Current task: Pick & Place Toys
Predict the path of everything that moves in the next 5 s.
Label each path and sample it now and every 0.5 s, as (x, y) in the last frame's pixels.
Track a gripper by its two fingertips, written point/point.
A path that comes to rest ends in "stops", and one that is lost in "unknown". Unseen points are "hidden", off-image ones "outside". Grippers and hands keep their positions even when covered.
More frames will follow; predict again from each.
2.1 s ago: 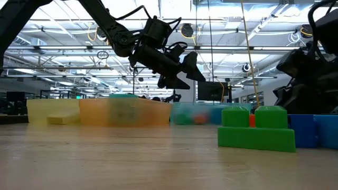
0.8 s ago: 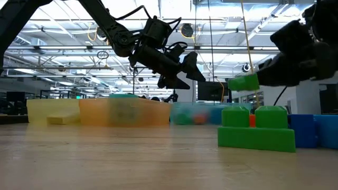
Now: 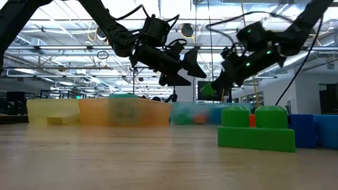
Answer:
small green block: (208, 90) (191, 110) (192, 110) (193, 111) stops
dark green block: hidden hidden hidden hidden hidden hidden (230, 123) (223, 123) (205, 122) (205, 122) (209, 122)
robot's left gripper: (191, 84)/(206, 76) (193, 84)/(207, 77) (213, 91)/(215, 85) (224, 98)/(225, 111) (227, 106)/(229, 117) (199, 32)/(207, 18) (194, 33)/(202, 17) (193, 34)/(201, 19) (193, 35)/(201, 19) stops
robot's right gripper: (210, 87)/(210, 87) (205, 86)/(208, 86) (223, 62)/(224, 68) (226, 55)/(225, 62) (225, 52)/(223, 59) (236, 71)/(227, 79) (250, 112)/(239, 118) (223, 92)/(210, 98) (216, 124)/(204, 121) (223, 132)/(212, 129) (220, 122)/(217, 121)

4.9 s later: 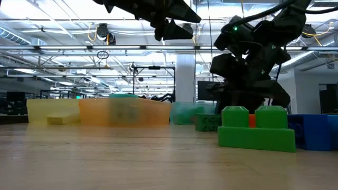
orange block: (252, 122) (252, 122) (252, 122) (252, 122) (252, 122) (252, 122) (252, 122) hidden (236, 117) (202, 116) (185, 123)
robot's right gripper: (220, 127)/(214, 125) (211, 79)/(210, 79) (213, 86)/(214, 85) (212, 81)/(216, 80) (251, 51)/(237, 65) (258, 88)/(234, 96) (266, 117)/(238, 120) (245, 123)/(233, 121) (239, 117)/(235, 117) (226, 64)/(226, 64) (198, 80)/(194, 82)

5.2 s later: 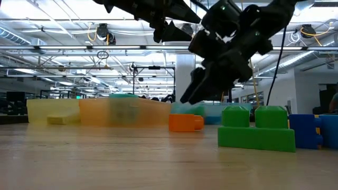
orange block: (185, 123) (185, 123) (170, 122) (155, 122) (156, 122) (160, 123) (162, 123) (162, 123) (165, 118) (180, 91) (195, 64)
robot's left gripper: (192, 39)/(200, 22) (191, 39)/(200, 22) (191, 39)/(199, 22) (189, 44)/(196, 28) (155, 89)/(151, 85) (159, 121)/(150, 121) (166, 99)/(161, 97) (161, 124)/(150, 132) (162, 127)/(153, 135) (162, 122)/(158, 128) (192, 62)/(196, 63)
robot's right gripper: (191, 97)/(184, 99) (186, 122)/(176, 117) (182, 119)/(176, 116) (175, 109)/(173, 109) (204, 94)/(199, 95) (214, 65)/(209, 68) (218, 68)/(213, 71) (218, 68)/(213, 71) (219, 69)/(213, 72) (222, 71)/(217, 73) (236, 57)/(232, 59)

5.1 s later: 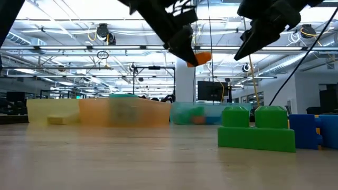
orange block: (199, 59) (187, 80) hidden hidden hidden hidden hidden hidden hidden hidden hidden
green two-stud block: (256, 130) (256, 130) (256, 130) (256, 130) (256, 130) (256, 130) (254, 130) (242, 130) (231, 129) (222, 129) (222, 129)
dark blue block: (305, 131) (305, 131) (305, 131) (305, 131) (305, 131) (305, 131) (301, 131) (282, 130) (263, 129) (247, 129) (247, 129)
light blue rounded block: (333, 131) (333, 131) (333, 131) (333, 131) (333, 131) (333, 131) (331, 132) (322, 132) (312, 133) (304, 134) (304, 134)
yellow block: (308, 130) (308, 130) (308, 130) (308, 130) (308, 130) (308, 130) (306, 130) (292, 130) (277, 130) (266, 129) (266, 129)
robot's left gripper: (191, 62)/(196, 64) (180, 86)/(190, 85) (176, 86)/(188, 86) (180, 49)/(182, 36) (136, 50)/(136, 38) (113, 54)/(112, 38) (113, 56)/(112, 41) (113, 57)/(112, 41) (112, 58)/(112, 42) stops
robot's right gripper: (238, 55)/(235, 58) (239, 53)/(236, 55) (236, 55)/(234, 56) (240, 58)/(238, 60) (240, 57)/(238, 59) (258, 49)/(248, 56) outside outside/(308, 116) (254, 89)/(240, 90) (270, 110)/(253, 109) (269, 128)/(252, 125)

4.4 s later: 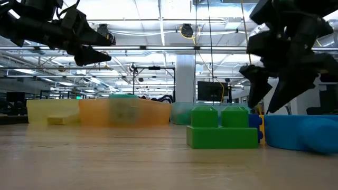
small yellow block: hidden hidden (229, 83) (224, 86) (218, 89) hidden hidden hidden hidden hidden hidden
yellow block: (266, 129) (266, 129) (266, 129) (266, 129) (266, 129) (266, 129) (266, 129) (266, 129) (266, 129) (266, 129) (260, 120)
robot's right gripper: (268, 105)/(251, 104) (269, 125)/(250, 122) (255, 111)/(248, 110) (211, 68)/(211, 68) (221, 97)/(224, 97) (221, 99)/(227, 98) (218, 64)/(211, 73) (332, 64)/(286, 90) (319, 110)/(291, 124) (275, 114)/(257, 119) (257, 125)/(247, 125)

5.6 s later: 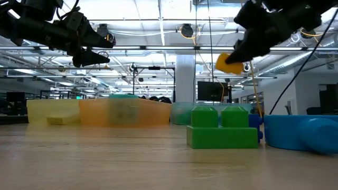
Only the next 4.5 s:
dark blue block: (247, 129) (247, 129) (247, 129) (247, 129) (247, 129) (243, 129) (242, 129) (209, 67) (210, 65) (208, 93)
yellow block: (229, 64) (224, 92) (220, 108) hidden hidden hidden hidden hidden hidden hidden
robot's right gripper: (228, 64)/(225, 66) (221, 88)/(222, 88) (211, 102)/(215, 102) (204, 67)/(203, 75) (253, 94)/(222, 98) (259, 120)/(227, 120) (254, 125)/(240, 125) (218, 70)/(212, 71) (212, 61)/(212, 62) (211, 97)/(212, 97)

